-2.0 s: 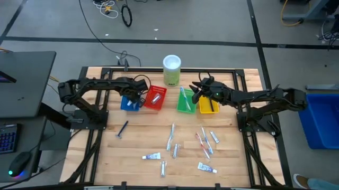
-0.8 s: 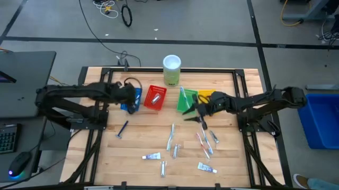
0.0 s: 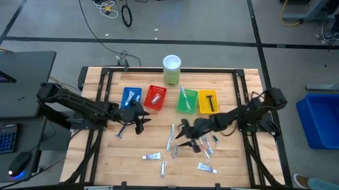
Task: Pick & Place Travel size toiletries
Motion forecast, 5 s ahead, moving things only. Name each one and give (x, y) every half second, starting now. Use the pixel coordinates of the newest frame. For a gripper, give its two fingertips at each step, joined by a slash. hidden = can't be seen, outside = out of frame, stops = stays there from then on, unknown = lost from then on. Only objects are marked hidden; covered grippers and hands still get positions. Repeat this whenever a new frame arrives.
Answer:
silver nail clipper: (175, 151) (174, 150) (174, 149) (170, 142) (161, 124) (157, 116) (156, 116) (155, 114) (154, 111) (154, 93) (153, 96)
robot's left gripper: (150, 115)/(151, 120) (151, 117)/(152, 122) (151, 118)/(152, 123) (151, 118)/(152, 123) (154, 116)/(155, 121) (157, 112)/(158, 120) (157, 113)/(158, 120) (158, 117)/(158, 120) (153, 109)/(153, 111) (152, 92)/(154, 93) (151, 94)/(154, 96)
robot's right gripper: (178, 145)/(176, 139) (176, 152)/(173, 147) (177, 151)/(175, 148) (177, 149)/(176, 148) (161, 122)/(161, 121) (159, 117)/(160, 115) (160, 118)/(160, 116) (160, 120)/(160, 117) (162, 116)/(163, 110) (164, 115)/(165, 110) (165, 112)/(166, 108)

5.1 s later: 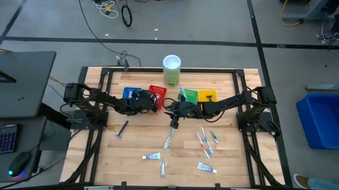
wrapped pale blue toothbrush: (169, 137) (169, 137) (169, 137) (169, 137) (170, 136) (170, 132) (179, 106) (183, 96) (182, 98) stops
robot's left gripper: (151, 94)/(154, 96) (152, 95)/(156, 98) (152, 89)/(156, 92) (151, 103)/(152, 107) (152, 105)/(153, 110) (152, 105)/(153, 109) (152, 104)/(153, 109) (152, 104)/(153, 109) (152, 104)/(153, 109) (152, 104)/(153, 109) (148, 112)/(149, 116)
robot's right gripper: (165, 112)/(166, 108) (164, 118)/(165, 113) (165, 132)/(164, 125) (169, 137)/(167, 131) (171, 139)/(170, 135) (171, 137)/(171, 136) (180, 97)/(181, 97) (185, 91)/(186, 91) (182, 95)/(183, 94) (182, 94)/(186, 91) (175, 101)/(179, 96)

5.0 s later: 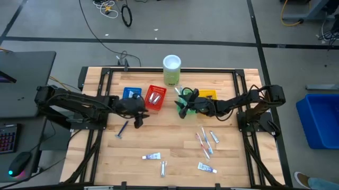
blue razor: (122, 130) (122, 130) (122, 130) (123, 130) (124, 130) (124, 130) hidden hidden hidden hidden (155, 112)
robot's left gripper: (148, 112)/(149, 116) (128, 120)/(131, 124) (122, 124)/(126, 128) (122, 124)/(125, 127) (143, 123)/(143, 123) (132, 126)/(134, 130) (126, 127)/(127, 132) (127, 128)/(128, 129) (152, 119)/(152, 120) (154, 111)/(154, 112) (156, 111)/(156, 112)
robot's right gripper: (175, 101)/(179, 96) (175, 99)/(179, 94) (176, 96)/(179, 91) (175, 97)/(179, 92) (172, 101)/(174, 95) (172, 101)/(174, 96) (172, 101)/(174, 96) (172, 101)/(174, 96) (170, 108)/(171, 102) (169, 107)/(169, 102) (159, 111)/(159, 104)

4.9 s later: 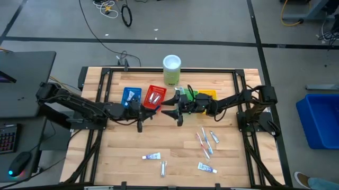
blue razor: (155, 112) (155, 112) (156, 111) (156, 111) (156, 111) (156, 111) (156, 111) (156, 112) (157, 113) (159, 114) (167, 114)
robot's right gripper: (161, 110)/(161, 103) (156, 110)/(156, 103) (154, 109)/(154, 104) (154, 109)/(154, 106) (155, 108)/(155, 108) (155, 108)/(155, 108) (155, 108)/(155, 108) (155, 108)/(155, 108) (155, 109)/(155, 109) (156, 110)/(156, 110) (162, 110)/(162, 110)

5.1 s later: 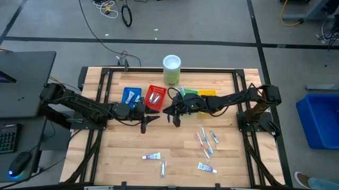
blue razor: (168, 115) (177, 115) (201, 107) hidden hidden (204, 105) stops
robot's right gripper: (163, 111)/(163, 111) (171, 112)/(171, 112) (193, 103)/(193, 102) (195, 103)/(195, 103) (196, 101)/(197, 101) (205, 97)/(205, 97) (205, 98)/(205, 98) (204, 98)/(204, 98) (203, 100)/(204, 100) (203, 101)/(205, 100) (199, 100)/(203, 98)

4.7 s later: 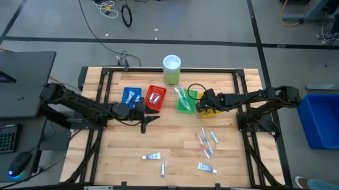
robot's left gripper: (160, 112)/(160, 117) (160, 112)/(160, 117) (160, 112)/(160, 117) (160, 112)/(160, 117) (159, 114)/(160, 119) (159, 115)/(159, 120) (158, 120)/(158, 124) (157, 126)/(157, 130) (157, 132)/(156, 137) (158, 140)/(156, 147) (158, 151)/(156, 158)
robot's right gripper: (202, 101)/(206, 100) (196, 99)/(199, 96) (188, 104)/(191, 100) (183, 124)/(185, 119) (189, 138)/(190, 132) (192, 140)/(194, 134) (191, 139)/(193, 132) (191, 138)/(193, 132) stops

